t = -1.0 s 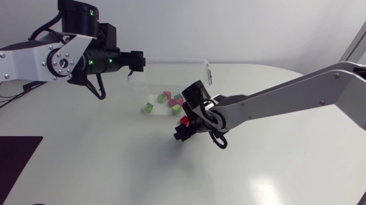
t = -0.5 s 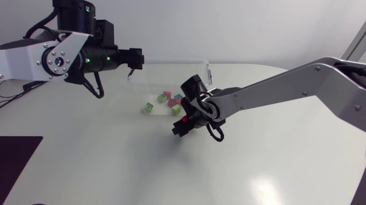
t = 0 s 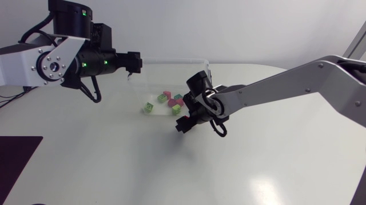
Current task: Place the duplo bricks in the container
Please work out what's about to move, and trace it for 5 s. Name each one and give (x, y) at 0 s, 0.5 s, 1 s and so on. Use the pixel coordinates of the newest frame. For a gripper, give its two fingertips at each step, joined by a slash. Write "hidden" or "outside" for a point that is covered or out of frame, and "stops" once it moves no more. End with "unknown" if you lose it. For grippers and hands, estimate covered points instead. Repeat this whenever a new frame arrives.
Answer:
dark red cube: (185, 121) (185, 121) (185, 121) (185, 121) (186, 121) (186, 121) (185, 91) (185, 60) (185, 87) (185, 101) (185, 103)
robot's left gripper: (119, 64)/(143, 66) (119, 64)/(143, 66) (119, 66)/(143, 68) (119, 66)/(143, 68) (118, 69)/(141, 71) (116, 67)/(140, 69) (115, 66)/(140, 68) (111, 65)/(137, 67) (104, 65)/(131, 68) (85, 58)/(115, 63) (46, 62)/(81, 66)
robot's right gripper: (182, 126)/(197, 117) (187, 129)/(201, 119) (187, 129)/(198, 119) (186, 129)/(197, 118) (181, 127)/(192, 116) (183, 127)/(190, 120) (189, 112)/(195, 107) (183, 63)/(191, 59) (180, 76)/(190, 72) (188, 59)/(211, 50) (231, 63)/(260, 53)

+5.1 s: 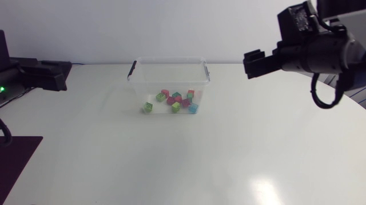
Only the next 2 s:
robot's left gripper: (41, 66)/(77, 70) (22, 80)/(61, 85) (16, 97)/(57, 102) (34, 115)/(70, 118) (49, 128)/(80, 130)
robot's right gripper: (242, 64)/(273, 55) (278, 88)/(313, 80) (294, 103)/(333, 96) (293, 117)/(329, 115) (287, 127)/(320, 127)

